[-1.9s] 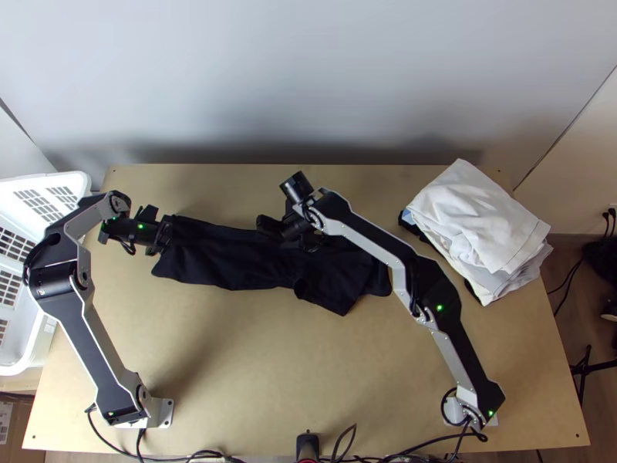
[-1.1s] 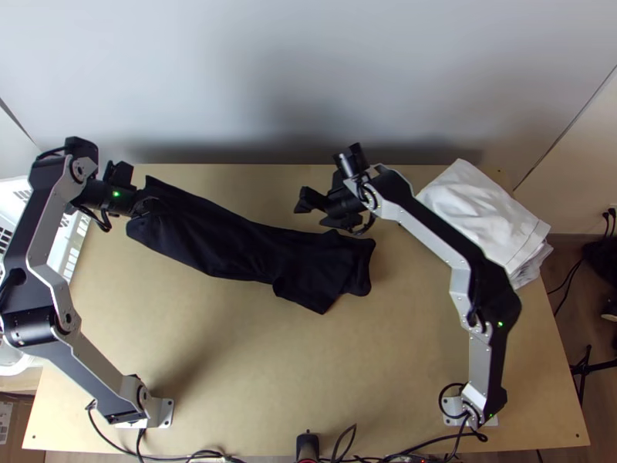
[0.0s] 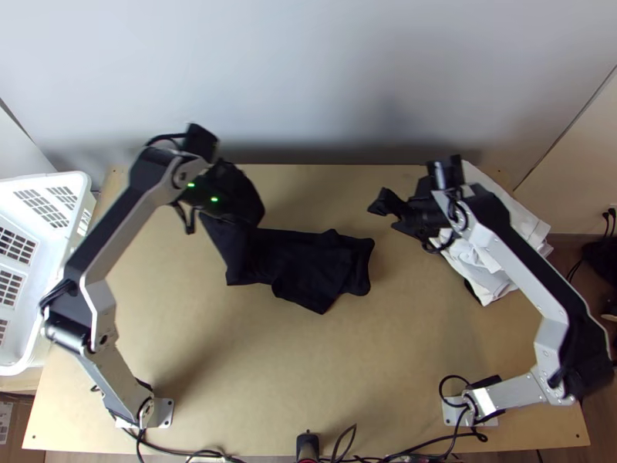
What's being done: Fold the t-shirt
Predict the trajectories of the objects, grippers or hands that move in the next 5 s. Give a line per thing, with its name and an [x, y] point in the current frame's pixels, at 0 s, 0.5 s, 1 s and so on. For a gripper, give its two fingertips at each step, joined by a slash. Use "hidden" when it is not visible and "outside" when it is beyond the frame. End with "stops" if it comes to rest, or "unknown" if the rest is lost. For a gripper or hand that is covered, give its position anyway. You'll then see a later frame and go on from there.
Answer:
dark navy t-shirt: [284, 250] [303, 261] [310, 267] stops
robot's left gripper: [251, 224]/[252, 224] [306, 252]/[306, 253] [334, 273]/[335, 274] [342, 257]/[363, 276] [348, 229]/[373, 243] [261, 213]/[287, 226] [216, 215]/[241, 227] [209, 214]/[234, 225] [206, 213]/[231, 223] [218, 205]/[242, 213] [265, 215]/[288, 218]
robot's right gripper: [363, 208]/[389, 226] [396, 219]/[420, 239] [416, 227]/[438, 249] [416, 229]/[438, 251] [409, 231]/[431, 252] [330, 244]/[359, 258] [257, 252]/[290, 259] [275, 253]/[307, 260] [339, 275]/[373, 283] [344, 237]/[377, 246] [320, 205]/[351, 215]

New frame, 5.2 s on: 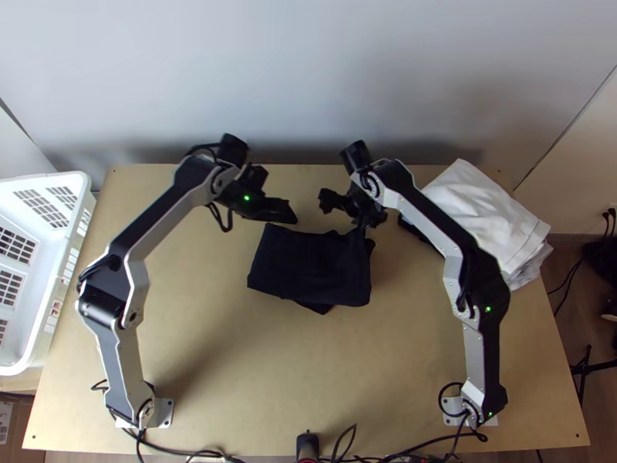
dark navy t-shirt: [311, 268] [312, 269] [312, 269] [312, 269] [314, 270] [315, 271] [315, 272] [314, 272] [312, 271] [309, 271] [323, 255]
robot's left gripper: [279, 224]/[301, 226] [283, 234]/[305, 236] [280, 229]/[303, 232] [279, 226]/[301, 229] [274, 223]/[297, 225] [274, 222]/[297, 224] [276, 228]/[299, 232] [282, 248]/[305, 259] [275, 254]/[297, 269] [271, 255]/[294, 270] [259, 252]/[282, 266]
robot's right gripper: [321, 213]/[351, 224] [351, 231]/[380, 243] [343, 229]/[375, 243] [330, 264]/[362, 275] [328, 258]/[359, 270] [317, 282]/[349, 292] [348, 246]/[375, 262] [370, 254]/[390, 272] [361, 261]/[378, 279] [332, 268]/[351, 283] [321, 269]/[324, 271]

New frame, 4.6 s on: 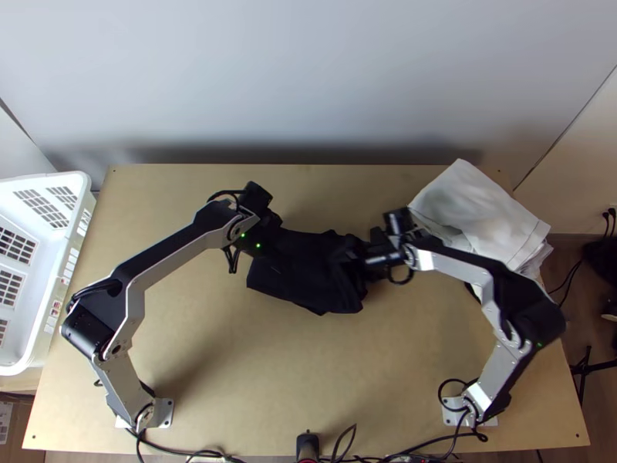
dark navy t-shirt: [308, 271] [327, 251] [353, 221] [409, 161] [466, 140] [471, 164] [476, 193] [494, 209] [499, 212] [504, 215] [508, 217]
robot's left gripper: [270, 255]/[293, 270] [256, 250]/[280, 264] [245, 241]/[271, 251] [241, 246]/[267, 256] [241, 248]/[266, 258] [240, 248]/[265, 258] [238, 247]/[264, 257] [238, 241]/[264, 252] [237, 239]/[262, 249] [235, 242]/[261, 251] [231, 239]/[257, 248]
robot's right gripper: [323, 268]/[343, 283] [323, 262]/[327, 264] [356, 212]/[361, 213] [412, 138]/[417, 141] [468, 118]/[472, 123] [470, 145]/[474, 149] [492, 184]/[496, 188] [516, 224]/[518, 228] [519, 224]/[536, 249] [545, 199]/[574, 221] [541, 158]/[586, 170]

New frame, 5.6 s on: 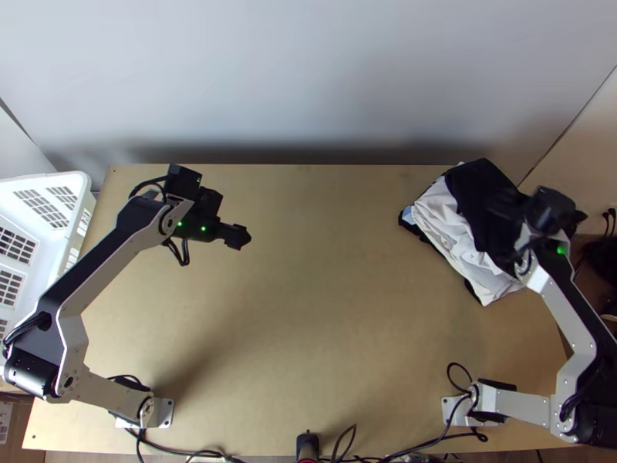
dark navy t-shirt: [509, 216] [509, 215] [506, 215] [499, 214] [493, 213] [497, 217] stops
robot's left gripper: [227, 234]/[253, 242] [233, 233]/[259, 242] [228, 232]/[254, 240] [221, 234]/[248, 241] [222, 234]/[249, 241] [224, 232]/[251, 239] [219, 230]/[246, 238] [215, 233]/[243, 239] [211, 242]/[238, 248] [176, 188]/[206, 188] [91, 213]/[126, 205]
robot's right gripper: [510, 187]/[548, 201] [545, 183]/[584, 205] [485, 156]/[522, 170] [441, 187]/[473, 197] [474, 161]/[513, 172] [516, 199]/[551, 215] [529, 206]/[562, 225] [499, 161]/[538, 176] [454, 180]/[488, 189] [477, 128]/[521, 139] [521, 188]/[568, 193]

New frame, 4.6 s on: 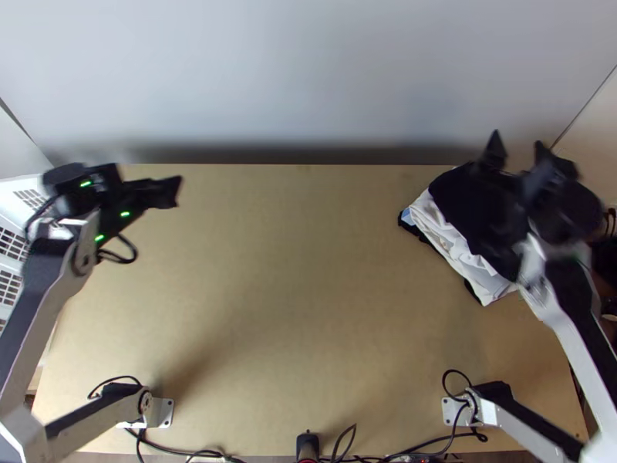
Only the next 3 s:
robot's left gripper: [156, 181]/[187, 179] [89, 226]/[124, 219] [111, 263]/[146, 261] [118, 275]/[154, 277] [132, 283]/[166, 286] stops
robot's right gripper: [488, 126]/[534, 138] [512, 209]/[558, 212] [471, 263]/[513, 262] [449, 274]/[486, 273] [446, 284]/[479, 288] stops

